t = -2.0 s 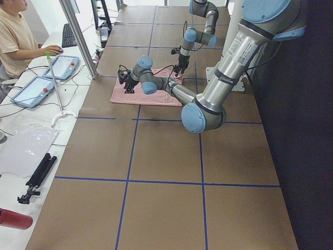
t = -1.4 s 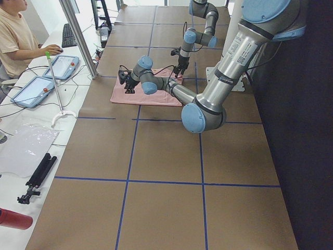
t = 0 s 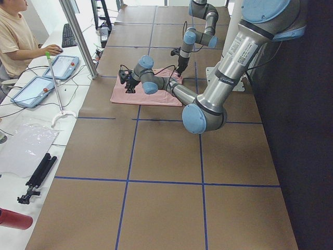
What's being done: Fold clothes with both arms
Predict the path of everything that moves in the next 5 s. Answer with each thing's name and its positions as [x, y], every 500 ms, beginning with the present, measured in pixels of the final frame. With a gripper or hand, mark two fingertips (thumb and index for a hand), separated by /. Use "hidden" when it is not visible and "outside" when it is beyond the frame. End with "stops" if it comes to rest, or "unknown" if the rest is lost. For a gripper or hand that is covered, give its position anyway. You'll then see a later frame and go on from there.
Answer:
human hand on the right: [58, 48]/[63, 50] [58, 48]/[63, 50] [58, 48]/[63, 50] [58, 48]/[63, 50] [48, 47]/[53, 50] [38, 47]/[42, 51] [30, 49]/[34, 53] [28, 56]/[31, 59] [25, 63]/[29, 65] outside outside
robot's left gripper: [127, 93]/[126, 89] [128, 93]/[127, 88] [129, 93]/[128, 89] [129, 93]/[128, 89] [130, 93]/[129, 89] [130, 93]/[129, 89] [130, 93]/[129, 89] [130, 93]/[129, 89] [142, 93]/[140, 89] [171, 97]/[169, 92] [181, 102]/[178, 96]

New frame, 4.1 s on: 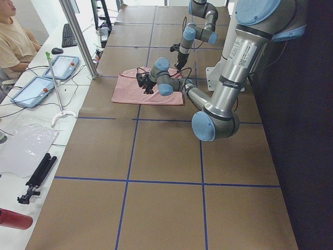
pink shirt: [149, 87] [150, 86] [150, 86] [150, 86] [150, 85] [157, 84] stops
metal rod with green handle: hidden hidden hidden hidden [35, 31] [26, 17] [32, 23] [37, 29] [39, 27] [39, 28] [37, 30]
human hand on the right: [25, 64]/[29, 66] outside outside outside [24, 41]/[31, 44] [7, 33]/[13, 30] [8, 37]/[13, 36] [9, 41]/[15, 42] [6, 35]/[12, 35] [5, 33]/[12, 32] [7, 33]/[14, 32]
human hand on the left: outside outside outside outside [23, 34]/[28, 39] [16, 29]/[18, 35] [19, 32]/[20, 36] [22, 34]/[23, 39] stops
robot's left gripper: [145, 94]/[144, 89] [174, 98]/[171, 93] [182, 102]/[179, 96] [186, 104]/[183, 99] [186, 102]/[185, 102] [191, 92]/[191, 92] [194, 76]/[194, 76] [166, 78]/[166, 78] [152, 86]/[152, 86] [142, 96]/[142, 95] [139, 99]/[137, 93]
robot's right gripper: [179, 73]/[179, 73] [180, 72]/[180, 72] [180, 72]/[180, 72] [180, 72]/[180, 72] [180, 72]/[180, 72] [187, 70]/[187, 70] [189, 57]/[189, 57] [166, 60]/[167, 60] [154, 67]/[154, 66] [144, 70]/[145, 69] [136, 66]/[143, 63]

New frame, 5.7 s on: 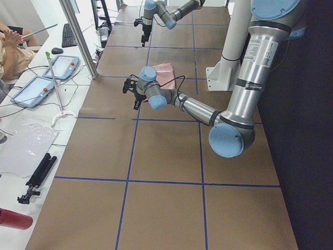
metal rod with green handle: [35, 32] [32, 22] [31, 18] [32, 18] [34, 21] [36, 26] [32, 22] [32, 23] [33, 28] [33, 34] [29, 41]
human hand on the right: [10, 34]/[17, 32] [8, 33]/[15, 31] [7, 32]/[13, 31] [6, 31]/[12, 31] [5, 31]/[11, 30] [12, 34]/[17, 31] [43, 44]/[48, 44] [56, 48]/[61, 50] stops
robot's left gripper: [136, 109]/[138, 102] [123, 137]/[130, 129] [119, 157]/[129, 146] [128, 159]/[137, 143] [141, 164]/[146, 146] [141, 159]/[146, 141] [131, 157]/[137, 140] [135, 161]/[141, 144] [145, 163]/[153, 146] [150, 162]/[159, 146] [151, 163]/[160, 146]
robot's right gripper: [144, 49]/[148, 44] [157, 28]/[157, 24] [168, 17]/[167, 13] [173, 14]/[171, 10] [174, 14]/[172, 10] stops

